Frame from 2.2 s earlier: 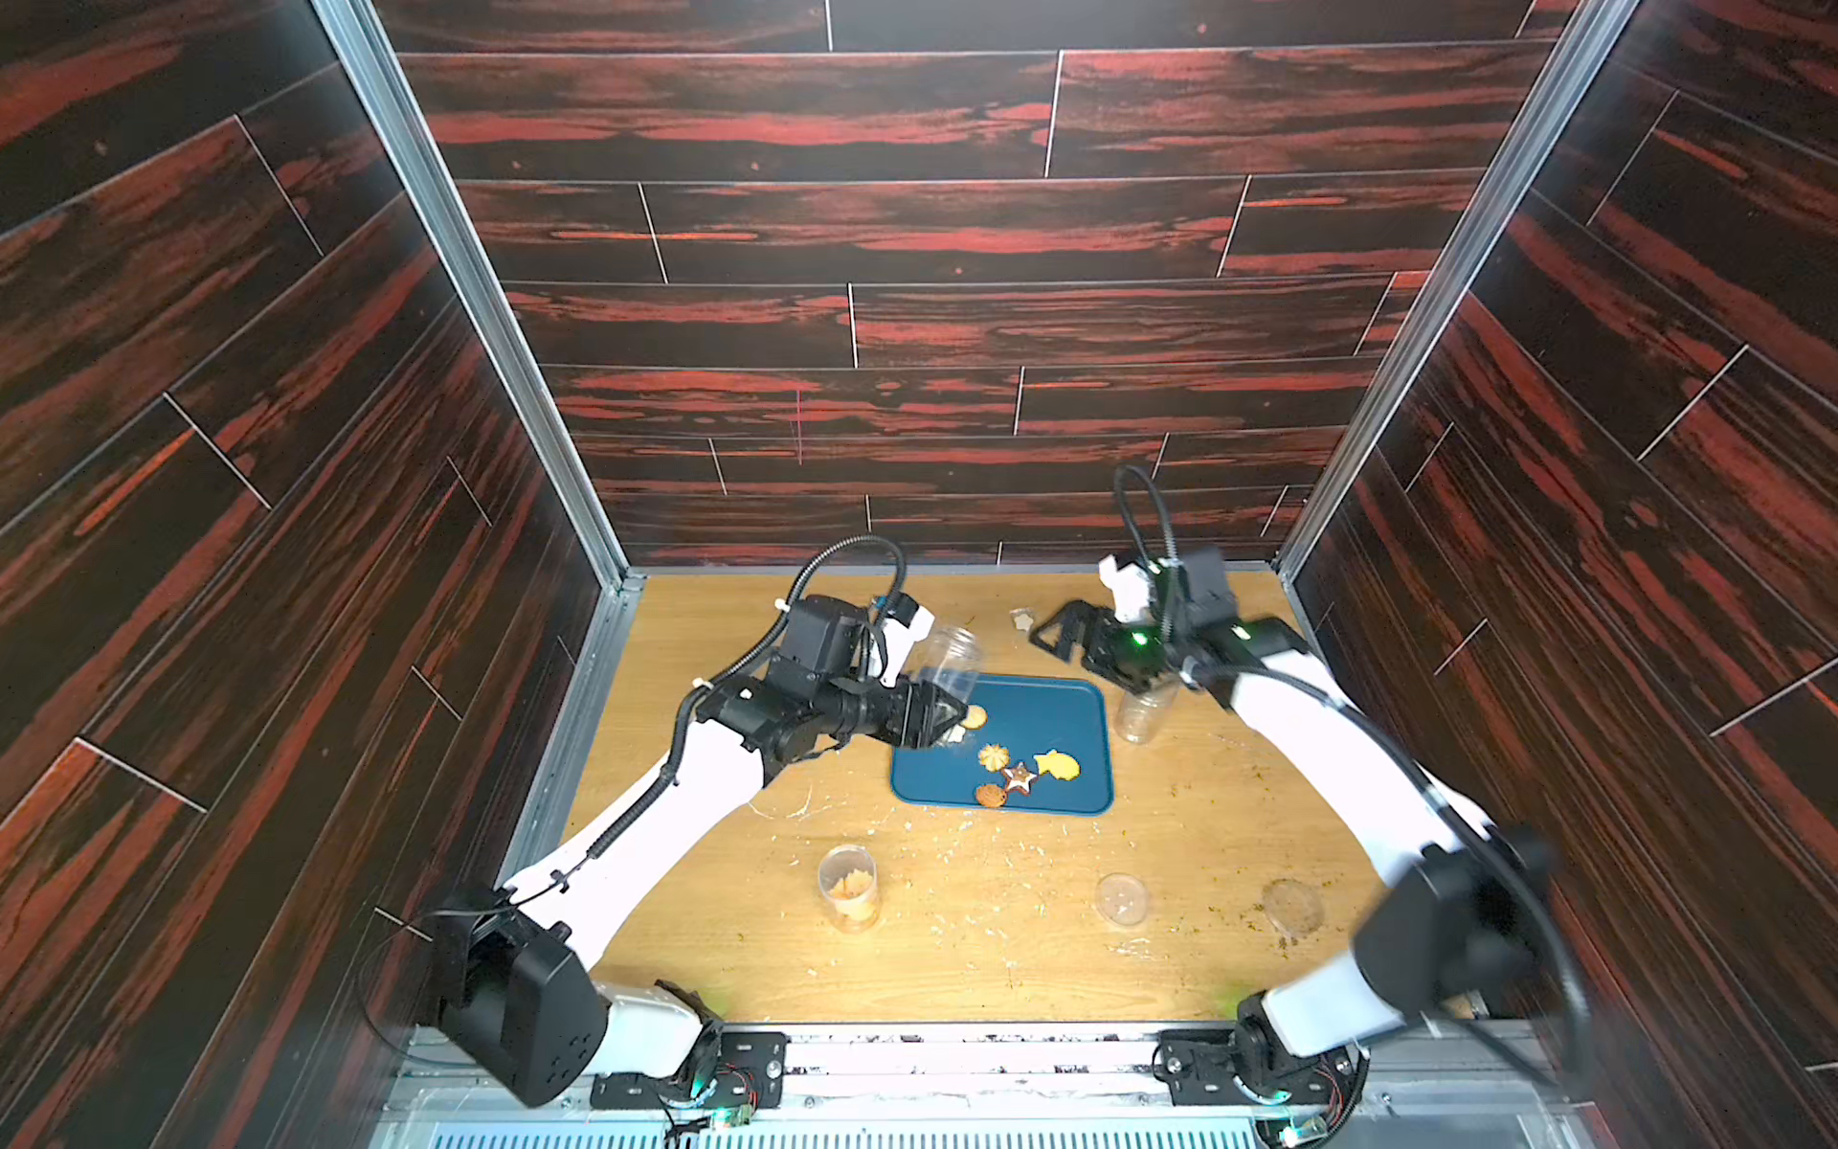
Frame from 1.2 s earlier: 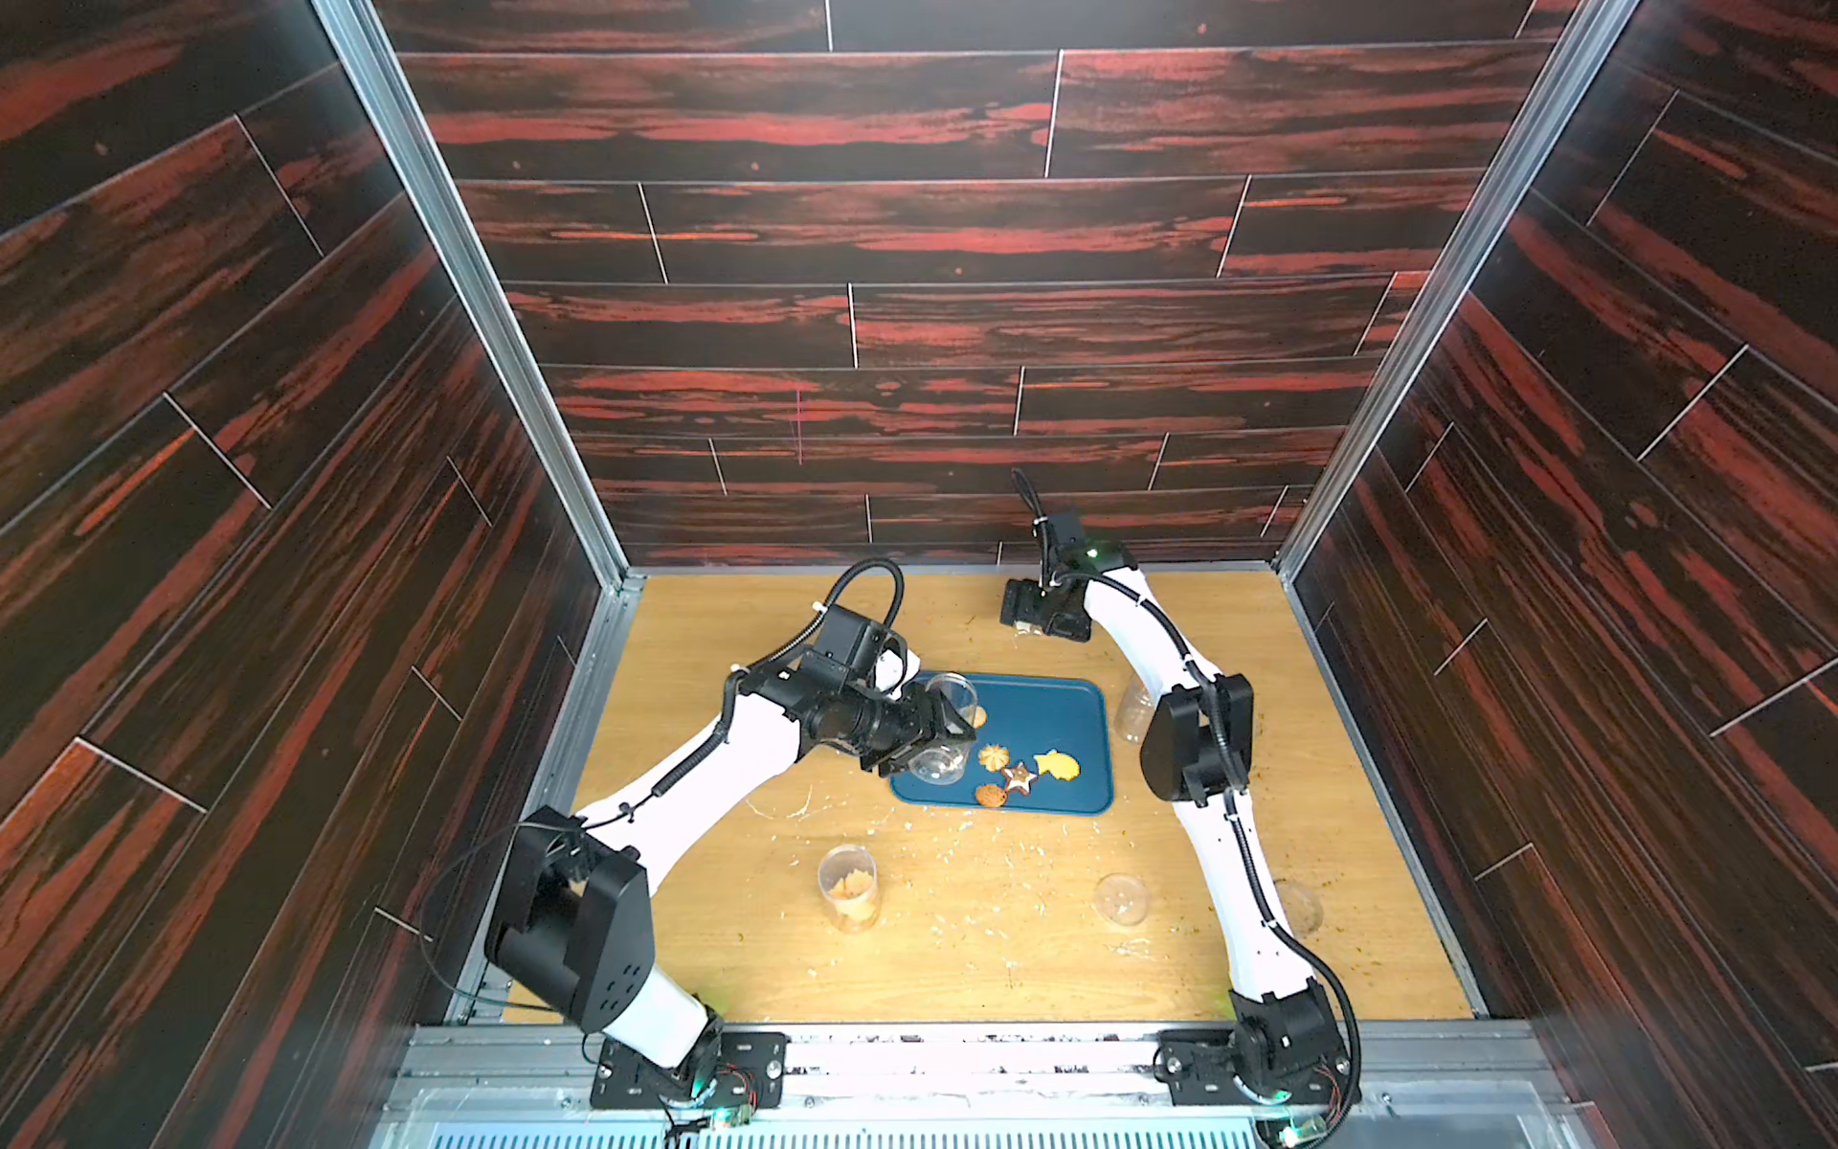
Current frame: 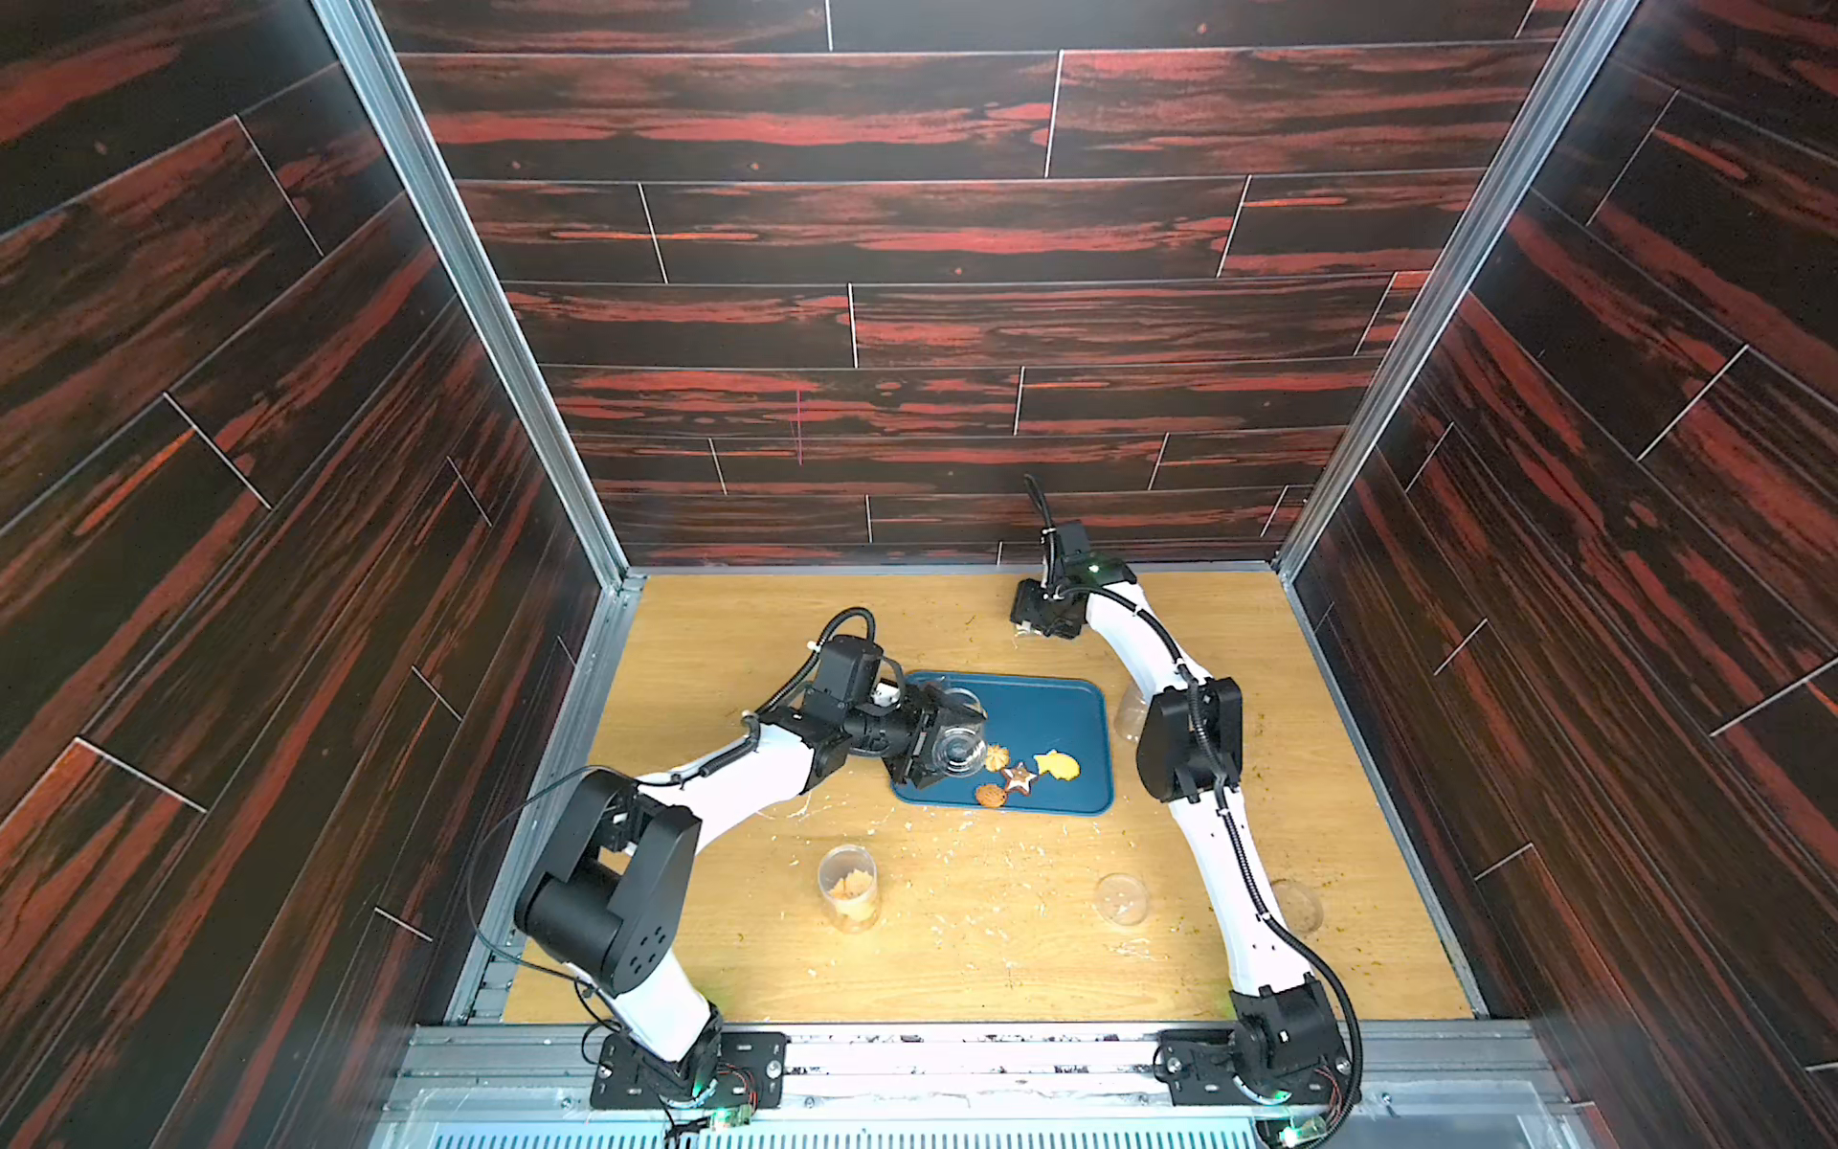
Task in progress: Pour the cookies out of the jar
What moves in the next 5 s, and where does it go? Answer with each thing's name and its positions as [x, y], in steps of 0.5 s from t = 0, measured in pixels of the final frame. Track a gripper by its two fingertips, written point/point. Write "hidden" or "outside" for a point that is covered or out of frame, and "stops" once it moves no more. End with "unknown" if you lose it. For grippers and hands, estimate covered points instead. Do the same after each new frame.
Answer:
clear plastic jar: [954, 730] [954, 732] [960, 714] [964, 707] [960, 714] [971, 699] [975, 688] [974, 682] [981, 690] [990, 702] [983, 736]
small white cookie: [1022, 626] [1022, 624] [1020, 642] [1010, 704] [1015, 709] [1013, 715] [1005, 739] [995, 769] stops
robot's left gripper: [966, 761]/[983, 719] [964, 762]/[979, 719] [969, 749]/[984, 707] [980, 725]/[977, 681] [980, 734]/[971, 693] [998, 705]/[988, 662] [994, 744]/[987, 701] [999, 713]/[989, 671] [1001, 710]/[986, 671] [1006, 716]/[993, 675] [1028, 745]/[1022, 699]
robot's right gripper: [1015, 612]/[1047, 622] [1030, 617]/[1031, 617] [1027, 637]/[1028, 637] [1016, 699]/[1036, 701] [1020, 694]/[1050, 696] [1009, 703]/[1051, 704] [999, 705]/[1040, 712] [1014, 694]/[1056, 701] [1033, 687]/[1076, 694] [1035, 697]/[1079, 704] [1055, 687]/[1099, 694]

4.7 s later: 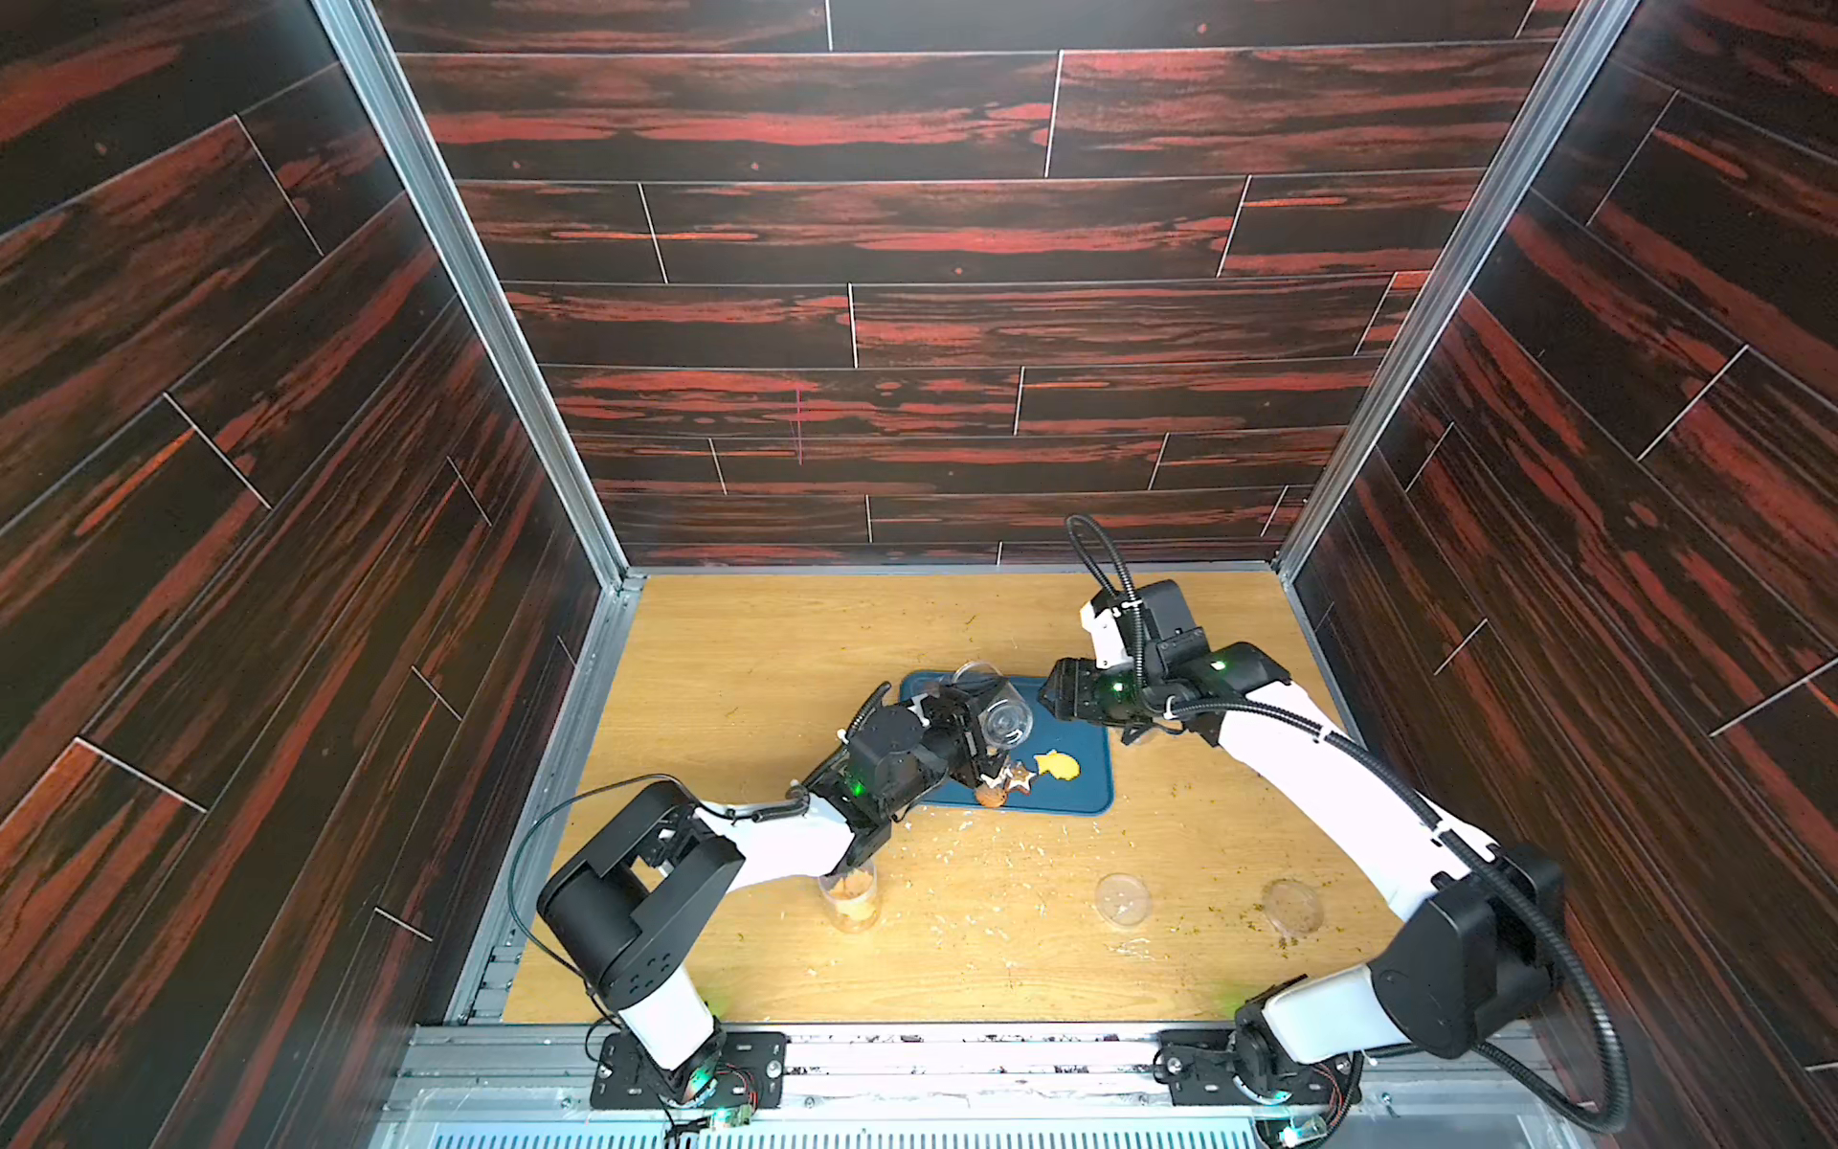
clear plastic jar: [994, 707] [975, 756] [957, 806] [949, 755] [953, 705] [972, 695] [988, 687] [988, 687] [988, 687] [1019, 742] [1058, 810]
robot's left gripper: [1016, 724]/[1005, 680] [1015, 765]/[1016, 715] [953, 861]/[986, 826] [929, 777]/[970, 774] [938, 703]/[976, 725] [963, 690]/[1001, 717] [976, 687]/[1012, 717] [976, 690]/[1012, 720] [971, 689]/[1009, 719] [951, 682]/[1010, 728] [892, 691]/[960, 731]
robot's right gripper: [1040, 695]/[1084, 702] [1062, 684]/[1105, 691] [1063, 681]/[1105, 689] [1065, 674]/[1102, 687] [1031, 687]/[1056, 696] [996, 667]/[1037, 677] [980, 636]/[1018, 651] [977, 634]/[1005, 648] [976, 634]/[999, 646] [987, 643]/[1014, 655] [1053, 744]/[1093, 743]

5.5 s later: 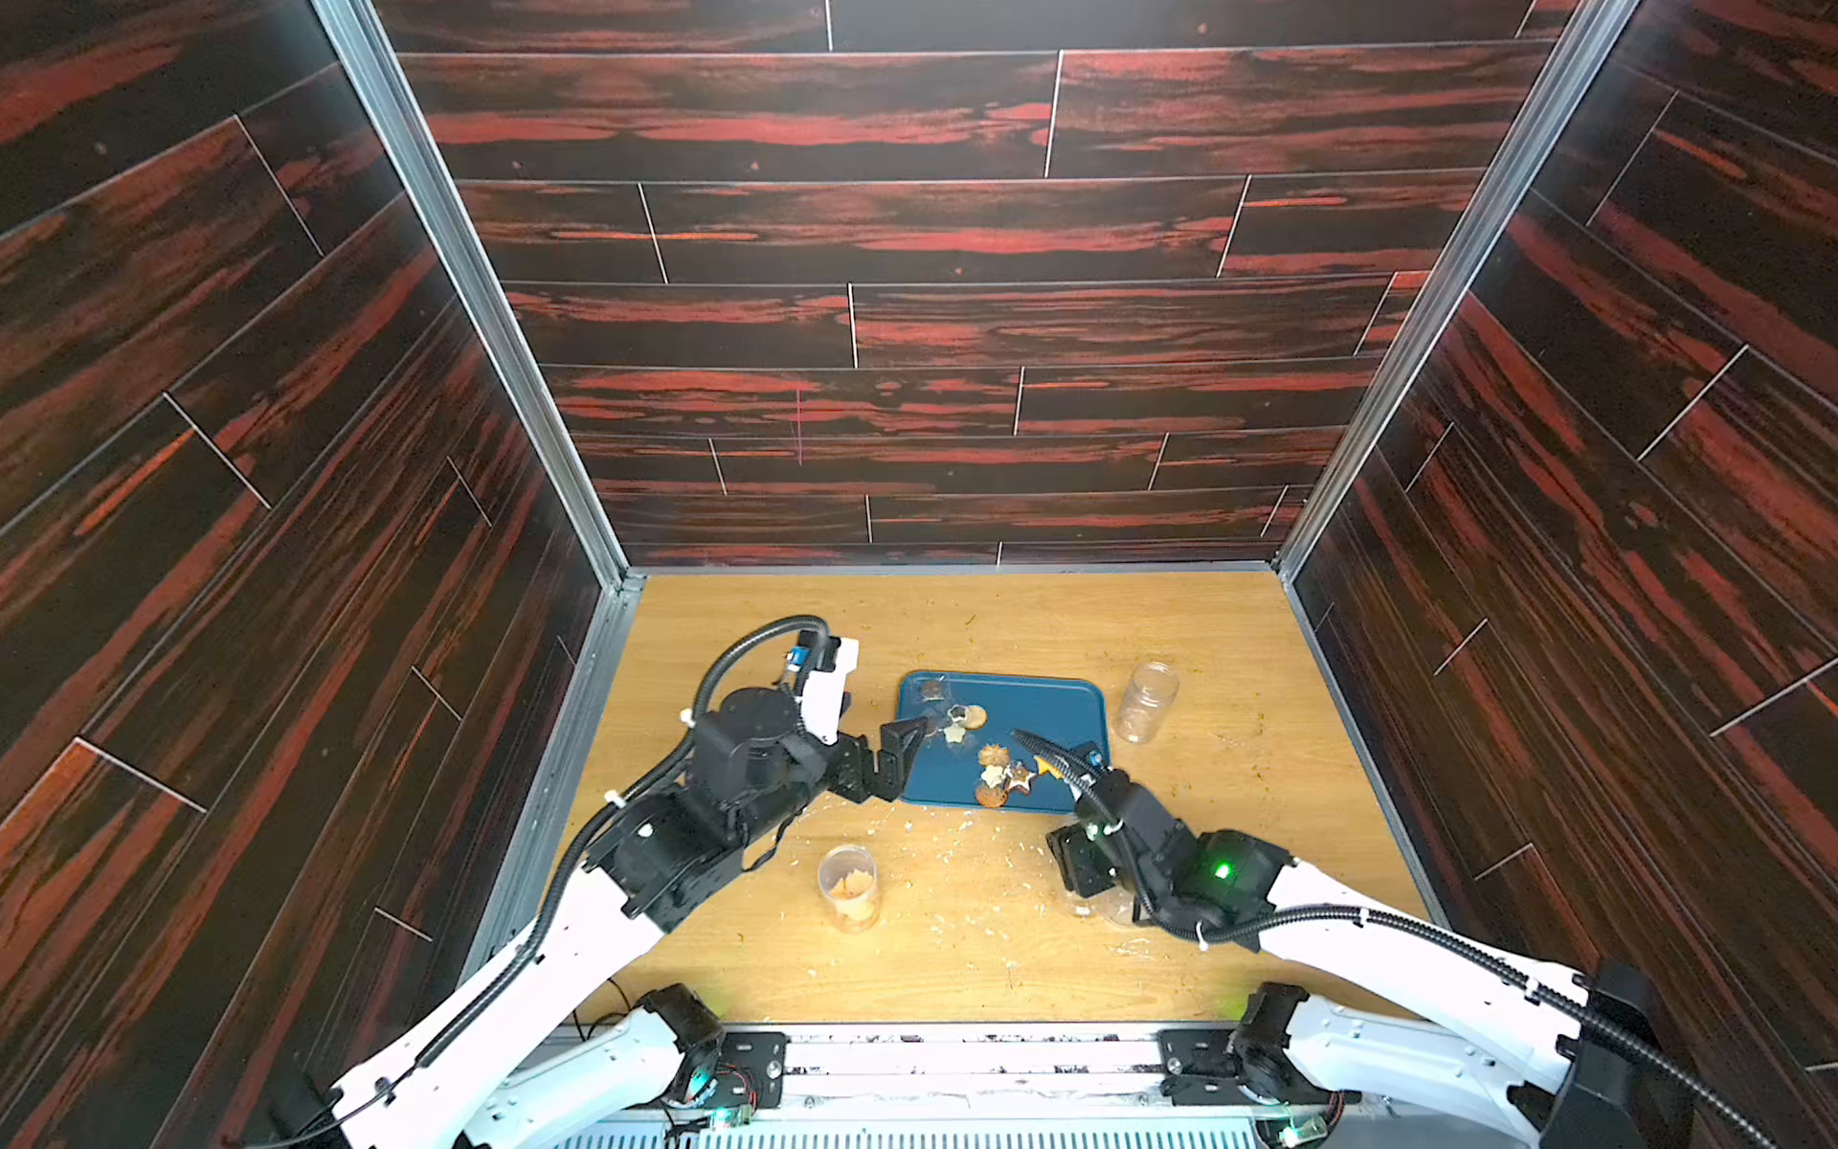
clear plastic jar: [1097, 879] [1113, 882] [1138, 874] [1160, 842] [1157, 838] [1156, 836] [1157, 836] [1173, 834] [1150, 831] [1130, 812] [1126, 803]
robot's left gripper: [851, 699]/[925, 724] [826, 714]/[902, 735] [830, 724]/[904, 744] [832, 731]/[906, 749] [813, 724]/[887, 739] [802, 730]/[877, 743] [807, 732]/[881, 744] [810, 732]/[884, 741] [805, 739]/[877, 741] [762, 798]/[824, 798] [745, 828]/[808, 827]
robot's right gripper: [1049, 840]/[1093, 823] [1063, 820]/[1113, 807] [1123, 817]/[1187, 814] [1152, 798]/[1225, 832] [1148, 804]/[1211, 846] [1157, 790]/[1207, 828] [1154, 791]/[1191, 821] [1170, 790]/[1206, 818] [1138, 768]/[1180, 780] [1104, 786]/[1152, 784] [1107, 783]/[1155, 786]

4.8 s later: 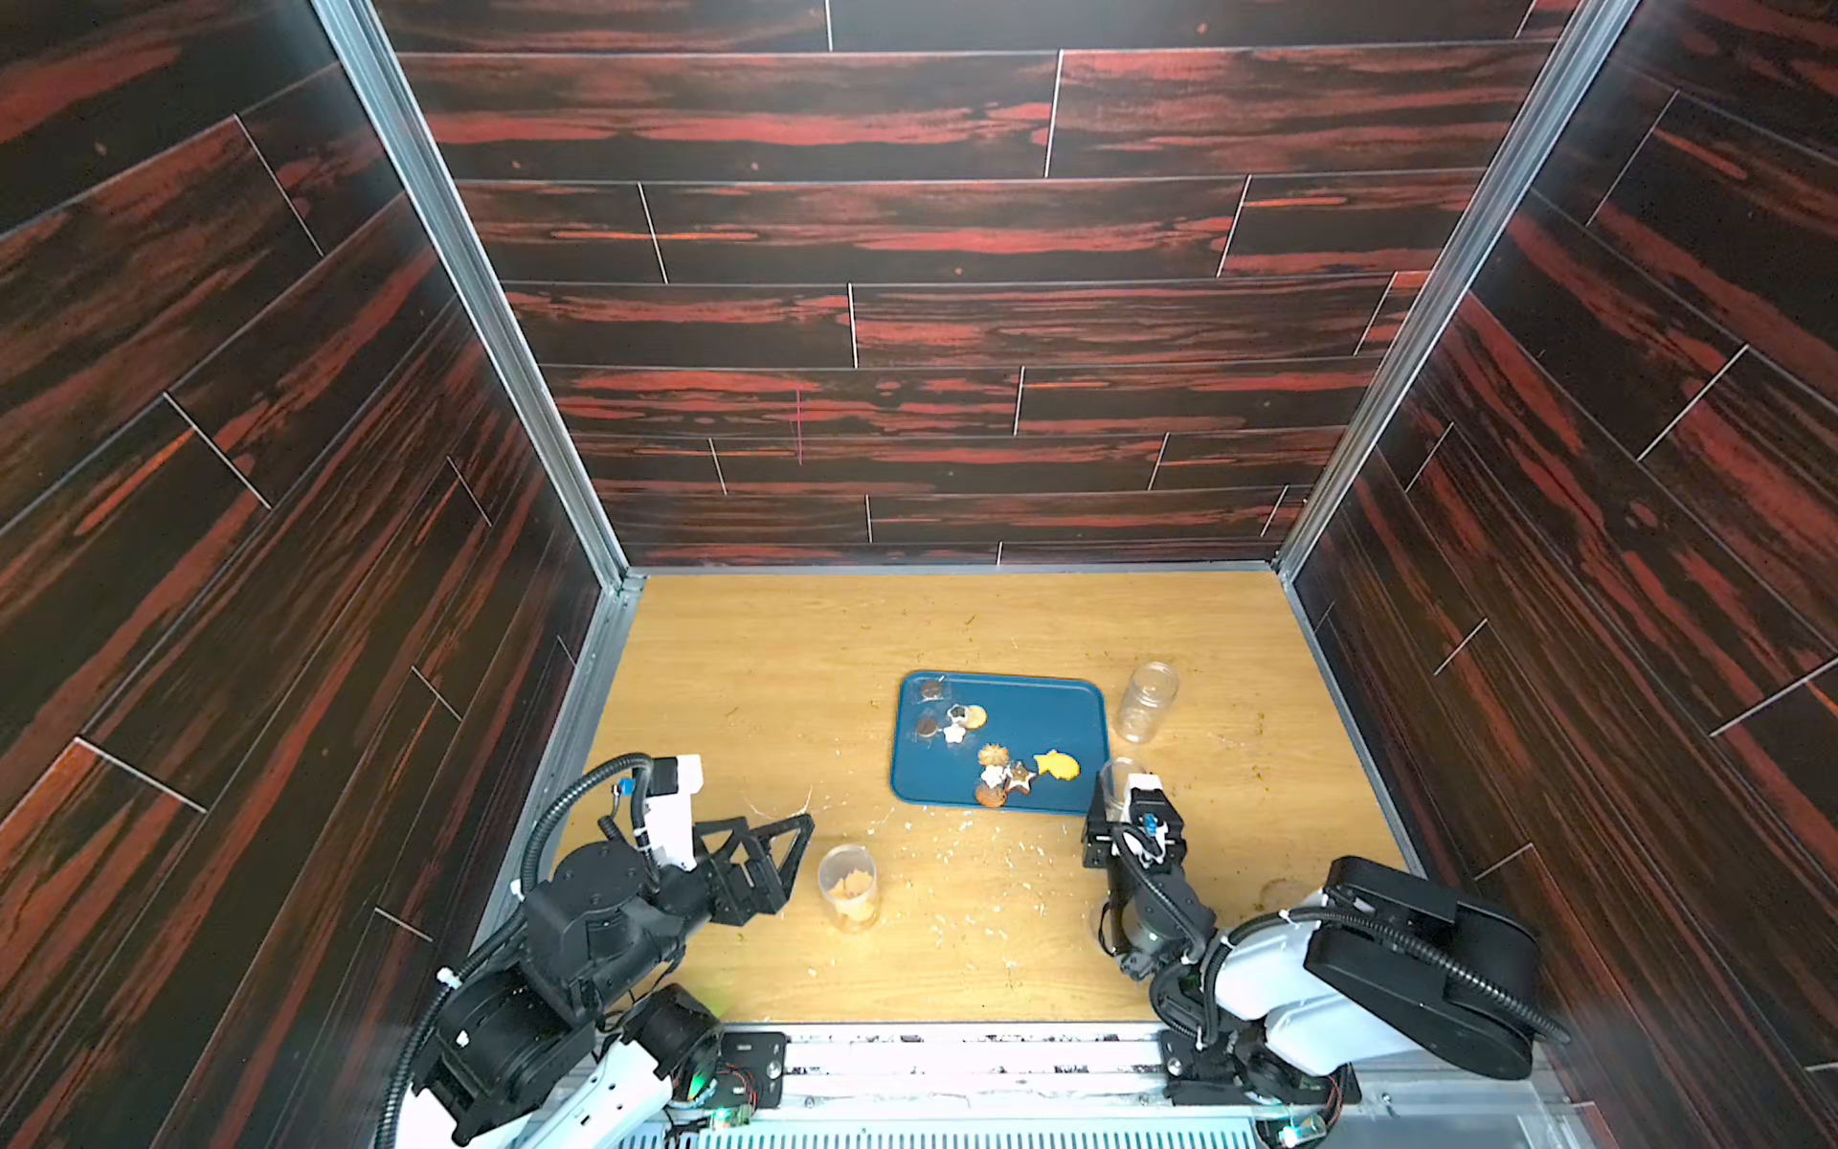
clear plastic jar: [1120, 799] [1126, 814] [1126, 835] [1126, 847] [1126, 847] [1126, 847] hidden [1126, 847] stops
robot's left gripper: [748, 823]/[811, 822] [743, 831]/[806, 830] [742, 833]/[806, 832] [739, 839]/[804, 839] [740, 839]/[804, 837] [732, 836]/[801, 835] [759, 916]/[836, 910] [774, 878]/[853, 869] [773, 874]/[852, 865] [767, 875]/[848, 868] [627, 868]/[714, 842]
robot's right gripper: [1098, 777]/[1146, 778] [1107, 796]/[1154, 800] [1100, 800]/[1161, 808] [1090, 803]/[1168, 812] [1096, 790]/[1180, 803] [1139, 732]/[1236, 752] [1216, 580]/[1353, 606] [1196, 481]/[1298, 475] [1193, 351]/[1294, 329] [1035, 466]/[1117, 446] [882, 840]/[948, 801]

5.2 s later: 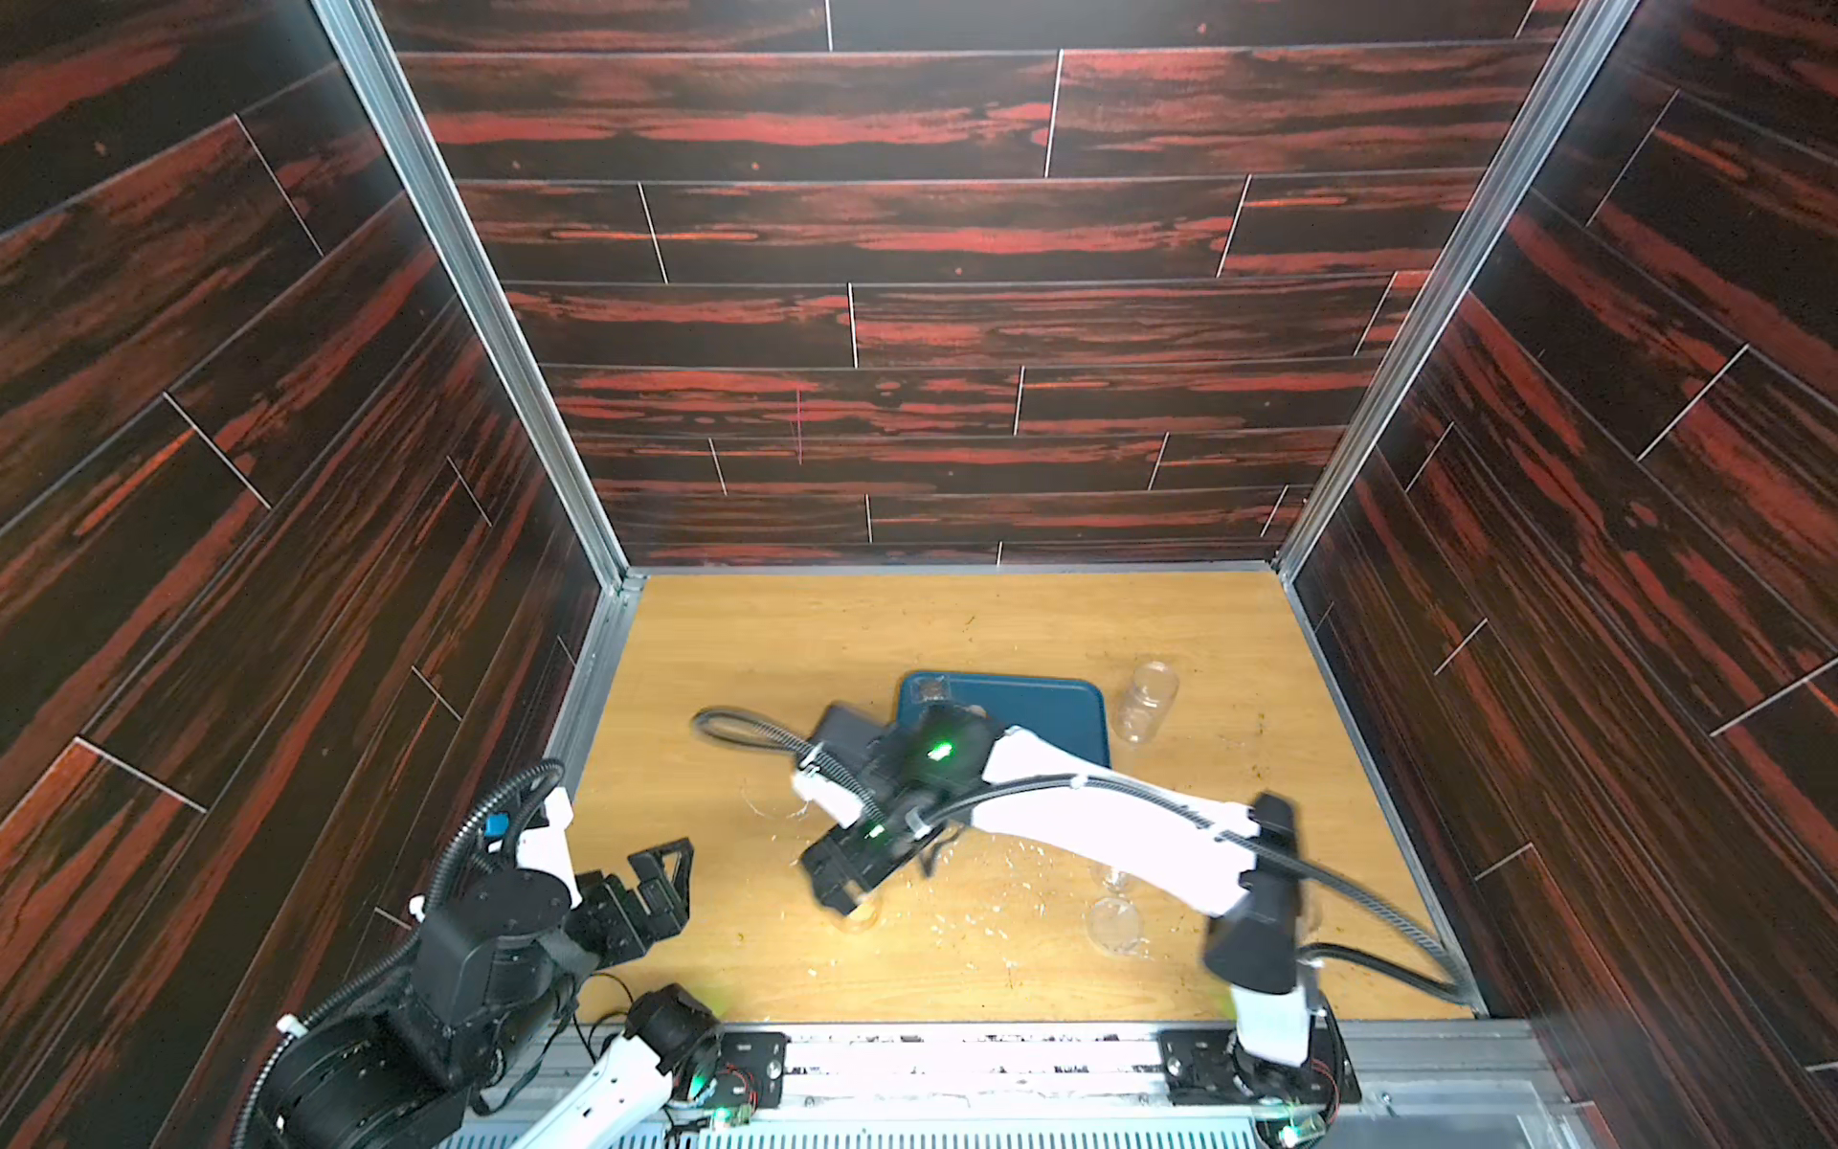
clear jar with yellow cookies: [853, 888] [853, 888] [853, 889] [878, 855] [953, 774] [975, 748] [956, 735] [956, 741] stops
robot's left gripper: [605, 877]/[691, 847] [566, 912]/[651, 880] [561, 920]/[648, 892] [586, 909]/[673, 896] [738, 818]/[810, 862] [884, 727]/[935, 797] [915, 702]/[956, 775] [934, 705]/[974, 783] [956, 735]/[975, 781] [952, 739]/[973, 789] [923, 723]/[958, 795]
robot's right gripper: [821, 896]/[885, 844] [790, 881]/[856, 828] [827, 908]/[882, 864] [840, 898]/[884, 864] [983, 753]/[1032, 751] [987, 759]/[1015, 764] [987, 735]/[1005, 743] [987, 738]/[1003, 746] stops

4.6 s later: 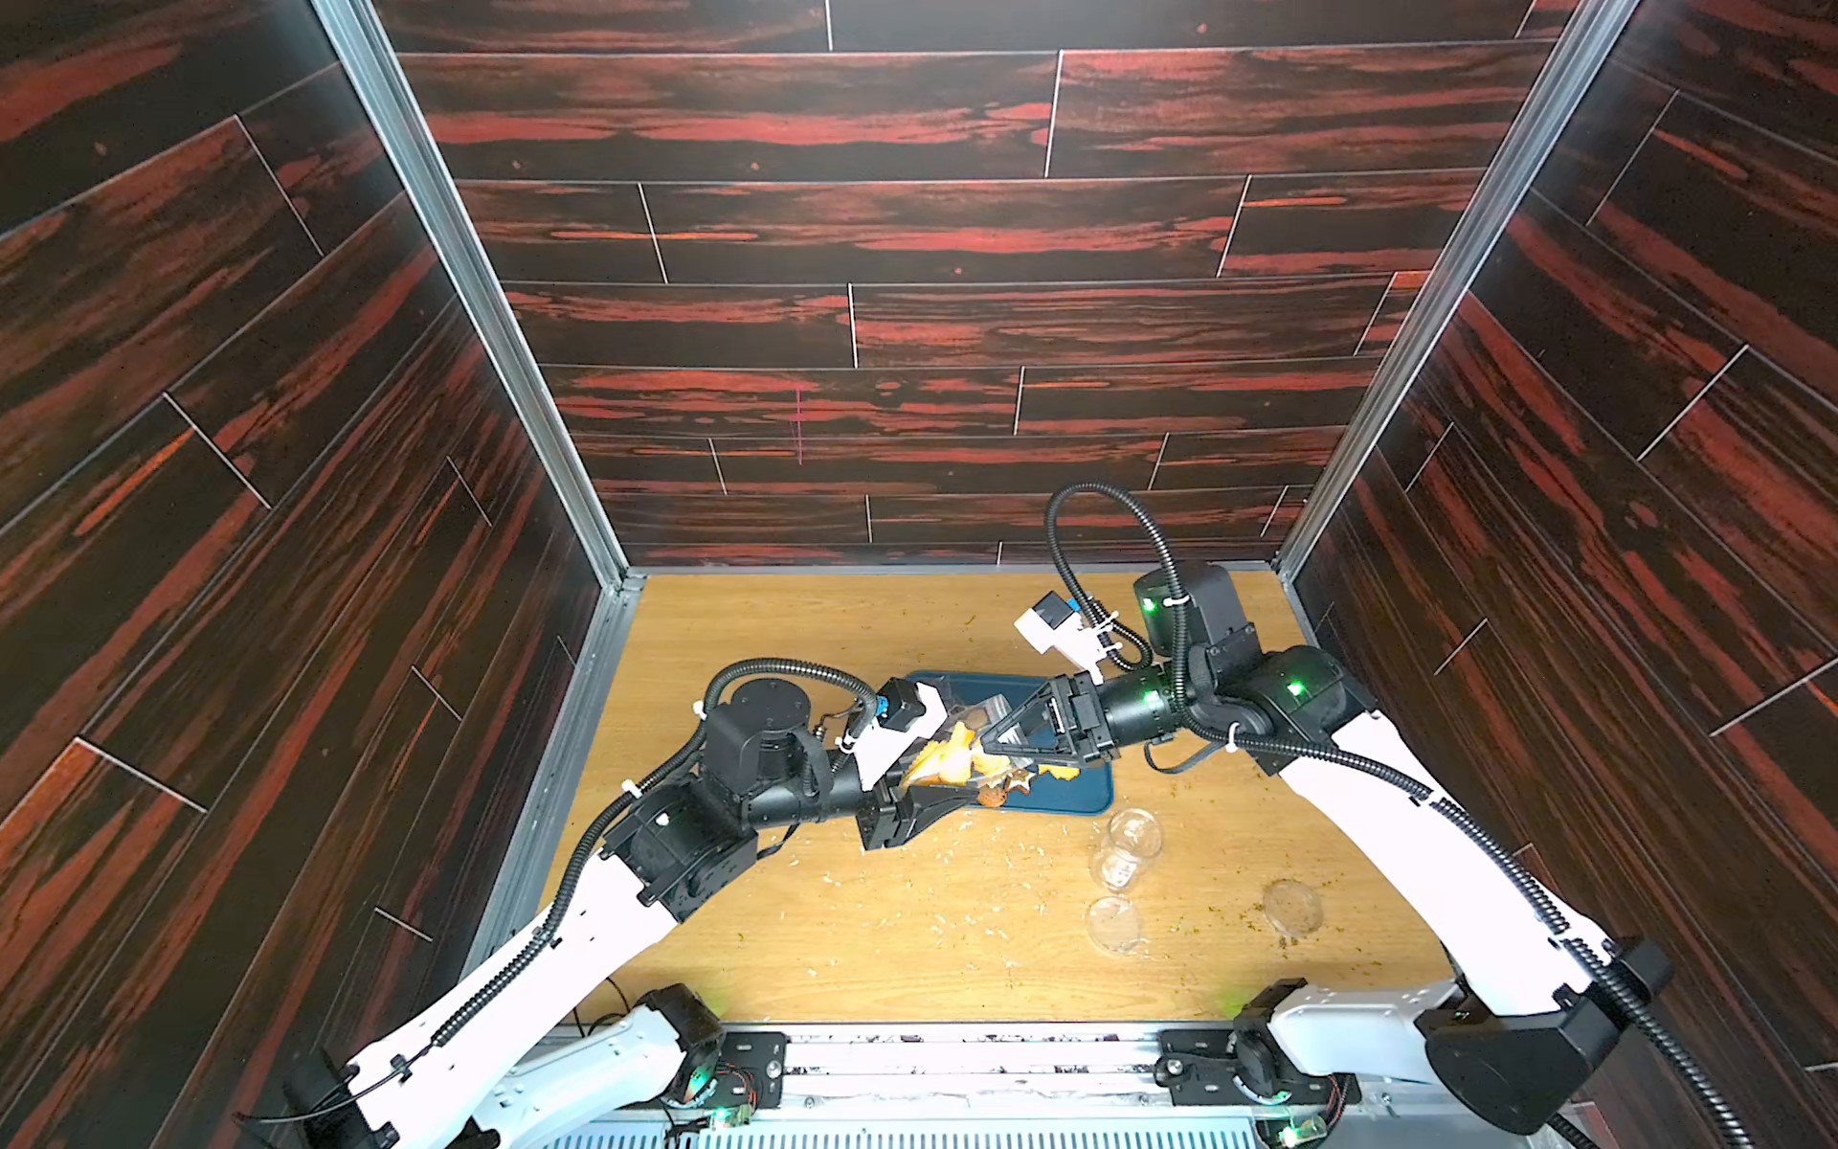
robot's left gripper: [952, 739]/[973, 790] [919, 713]/[956, 793] [947, 723]/[980, 807] [952, 747]/[968, 792] [947, 744]/[967, 797] [942, 746]/[963, 799] [937, 749]/[957, 803] [937, 753]/[956, 807] [936, 754]/[955, 809] [936, 764]/[953, 818] [941, 770]/[956, 825]
robot's right gripper: [986, 744]/[1001, 751] [997, 747]/[1018, 752] [1000, 748]/[1021, 753] [1001, 743]/[1022, 748] [998, 742]/[1023, 748] [1007, 729]/[1031, 739] [1008, 733]/[1028, 741] [1003, 729]/[1024, 738] [1000, 730]/[1017, 740] [1006, 750]/[1017, 741] [1013, 776]/[1014, 734]

